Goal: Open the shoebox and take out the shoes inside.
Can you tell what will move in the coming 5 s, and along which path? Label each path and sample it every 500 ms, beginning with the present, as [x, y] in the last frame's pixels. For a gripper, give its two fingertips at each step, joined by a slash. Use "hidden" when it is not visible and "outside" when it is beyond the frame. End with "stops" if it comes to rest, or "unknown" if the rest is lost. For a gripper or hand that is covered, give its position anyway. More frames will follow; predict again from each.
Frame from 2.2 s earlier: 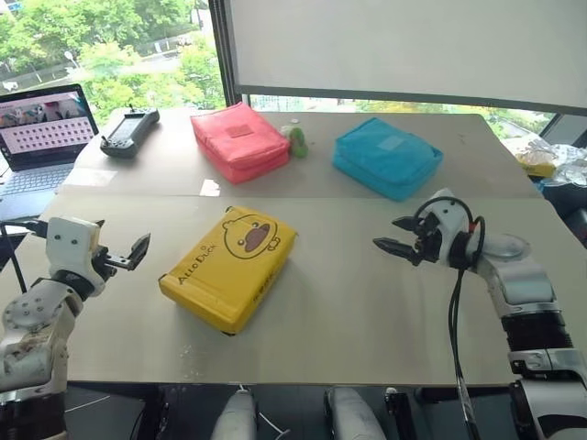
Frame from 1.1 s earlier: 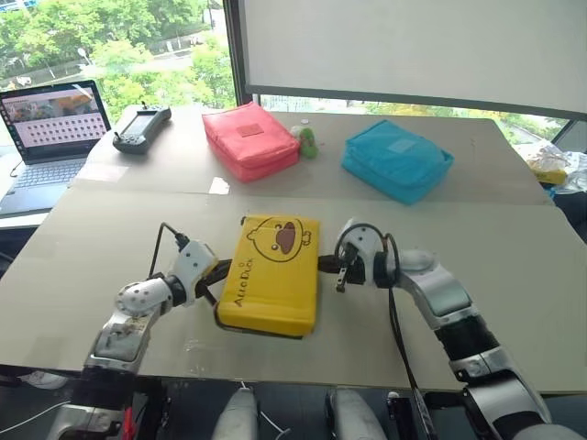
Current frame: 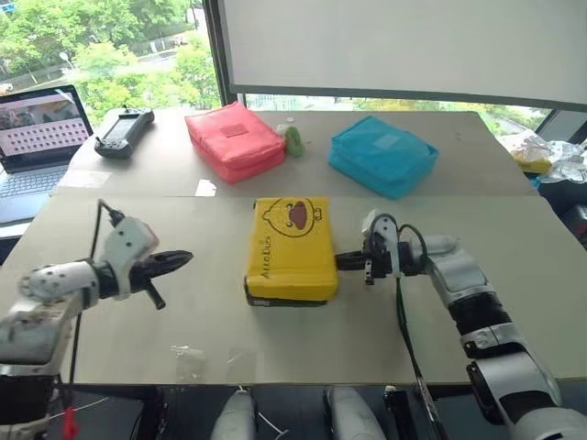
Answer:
yellow and black shoebox: [291, 252] [270, 236] [246, 244] [233, 250] [231, 249] [229, 249] [227, 247] [224, 249] [212, 254] [200, 260] [191, 263]
pink shoe: hidden [262, 251] [262, 251] [260, 251] [258, 251] [256, 251] [254, 250] [262, 245] [309, 220] [355, 196] [374, 193]
pink shoe: hidden [295, 249] [295, 249] [293, 249] [291, 249] [290, 249] [288, 249] [286, 250] [275, 255] [264, 259] [257, 262]
left gripper: [192, 253]/[193, 257] [112, 199]/[131, 218] [70, 153]/[109, 196] [94, 176]/[130, 222] [130, 215]/[158, 255] [130, 216]/[160, 257] [132, 215]/[163, 255] [136, 214]/[167, 252] [144, 214]/[173, 253] [151, 215]/[180, 254] [157, 214]/[184, 253]
right gripper: [327, 259]/[327, 264] [269, 202]/[269, 207] [233, 189]/[232, 193] [250, 209]/[242, 225] [268, 231]/[253, 261] [261, 231]/[250, 263] [259, 236]/[255, 261] [269, 241]/[267, 249] [315, 215]/[312, 222] [361, 189]/[358, 196] [356, 176]/[355, 191]

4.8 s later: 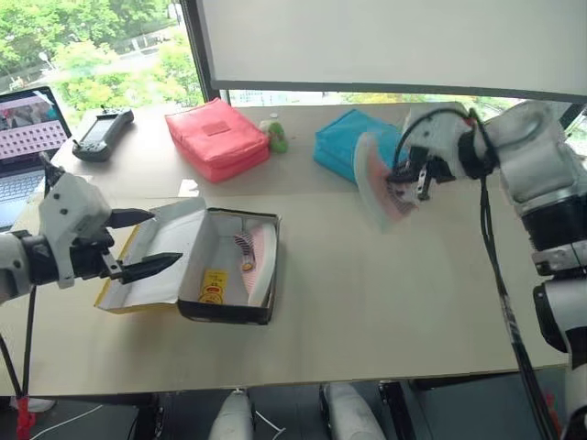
yellow and black shoebox: [193, 263] [190, 263] [188, 263] [188, 263] [187, 262] [186, 260] [191, 268] [194, 273] [199, 277] [193, 279] [193, 274]
pink shoe: [383, 181] [360, 213] [351, 234] [351, 234] [351, 234] [351, 234] [351, 234] [351, 234] [350, 234] [344, 234] [342, 236]
pink shoe: [258, 262] [255, 262] [256, 261] [254, 261] [255, 259] [256, 258] [256, 256] [256, 253] [257, 250] [253, 252] [257, 249]
right gripper: [389, 174]/[385, 180] [306, 178]/[310, 207] [239, 213]/[253, 255] [232, 251]/[250, 292] [239, 249]/[260, 289] [247, 247]/[269, 286] [251, 243]/[274, 283] [245, 234]/[262, 268] [223, 217]/[228, 231] [234, 254]/[240, 272] [241, 253]/[245, 265]

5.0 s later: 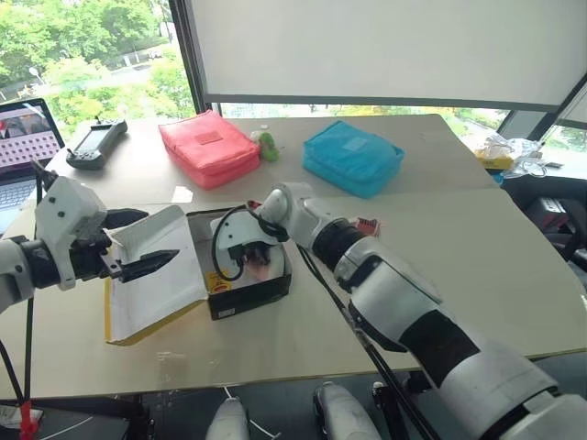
yellow and black shoebox: [193, 274] [195, 279] [195, 279] [199, 278] [202, 274] [206, 260] [213, 237] [207, 240] [220, 237] stops
pink shoe: [257, 249] [255, 250] [255, 250] [255, 249] [256, 248] [263, 245] [273, 238] [250, 212] [252, 174] [393, 165] [432, 196]
left gripper: [150, 214]/[180, 250] [150, 209]/[180, 246] [155, 205]/[184, 242] [157, 204]/[186, 241] [158, 203]/[187, 241] [157, 203]/[186, 241] [156, 203]/[186, 242] [160, 201]/[189, 239] [169, 199]/[196, 238] [180, 202]/[205, 240] [186, 201]/[210, 239]
right gripper: [241, 253]/[245, 265] [236, 244]/[239, 250] [247, 195]/[246, 204] [249, 223]/[264, 249] [257, 241]/[281, 274] [266, 247]/[287, 271] [259, 261]/[276, 271] [241, 228]/[254, 238] [235, 177]/[236, 199] [356, 169]/[355, 181] [394, 190]/[391, 203]

